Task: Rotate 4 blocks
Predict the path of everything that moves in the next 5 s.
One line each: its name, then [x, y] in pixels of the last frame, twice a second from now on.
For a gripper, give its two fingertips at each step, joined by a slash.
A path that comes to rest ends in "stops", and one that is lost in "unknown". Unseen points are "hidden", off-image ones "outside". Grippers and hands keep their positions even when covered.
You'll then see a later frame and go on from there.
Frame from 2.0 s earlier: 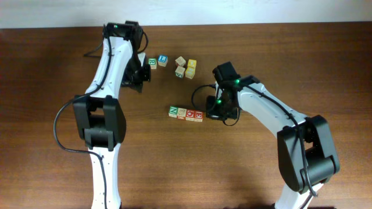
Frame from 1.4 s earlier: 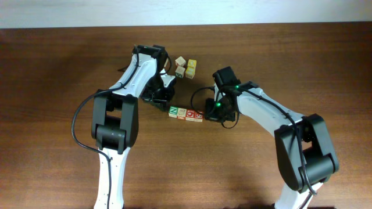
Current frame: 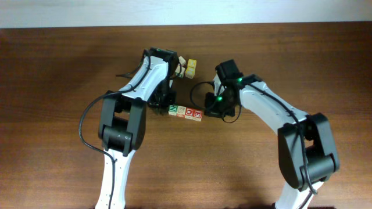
red Q letter block: [189, 113] [189, 113] [189, 113] [189, 113] [189, 113] [189, 113] [191, 114] [191, 113] [188, 112] [185, 111] [183, 110]
red letter block: [198, 116] [198, 116] [198, 116] [198, 116] [198, 116] [198, 116] [199, 116] [199, 115] [197, 113] [194, 112] [191, 110]
robot's left gripper: [159, 115]/[163, 115] [159, 94]/[159, 94] [167, 104]/[167, 104] [169, 107]/[169, 107] [167, 105]/[167, 105] [167, 108]/[167, 108] [171, 109]/[171, 109] [171, 109]/[171, 109] [169, 109]/[169, 109] [166, 109]/[166, 109] [164, 109]/[164, 109]
robot's right gripper: [205, 114]/[207, 114] [210, 114]/[210, 114] [206, 117]/[206, 117] [205, 116]/[205, 116] [205, 116]/[205, 116] [205, 116]/[205, 116] [205, 116]/[205, 116] [205, 117]/[205, 118] [203, 116]/[203, 116] [199, 116]/[199, 116] [196, 112]/[196, 112]

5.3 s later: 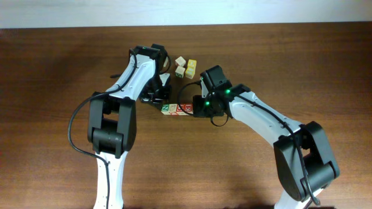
red Q letter block: [181, 109] [178, 106] [174, 105] [173, 105] stops
red letter block: [189, 109] [184, 105] [177, 102] [174, 102] [171, 102] stops
robot's left gripper: [162, 109]/[162, 109] [161, 109]/[161, 109] [166, 110]/[166, 110] [165, 109]/[165, 109] [155, 106]/[155, 106] [155, 106]/[155, 106] [154, 106]/[154, 106] [135, 77]/[137, 77] [83, 74]/[123, 73] stops
robot's right gripper: [194, 111]/[194, 111] [187, 104]/[187, 104] [179, 102]/[179, 102] [177, 102]/[177, 102] [173, 102]/[173, 102] [171, 98]/[172, 98] [171, 96]/[171, 96] [181, 68]/[194, 66] [257, 90]/[298, 78] [302, 113]/[350, 97] [263, 118]/[298, 107]

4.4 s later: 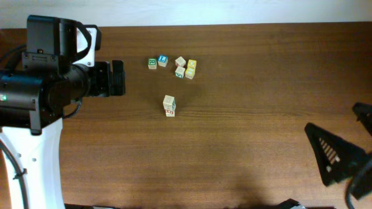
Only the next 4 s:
robot's left gripper: [83, 75]/[123, 75] [83, 75]/[123, 75] [83, 76]/[123, 75] [83, 76]/[123, 75] [74, 67]/[116, 68] [89, 124]/[123, 123] [93, 132]/[125, 132] stops
robot's right gripper: [301, 123]/[345, 103] [269, 111]/[307, 100] [247, 136]/[275, 125] stops

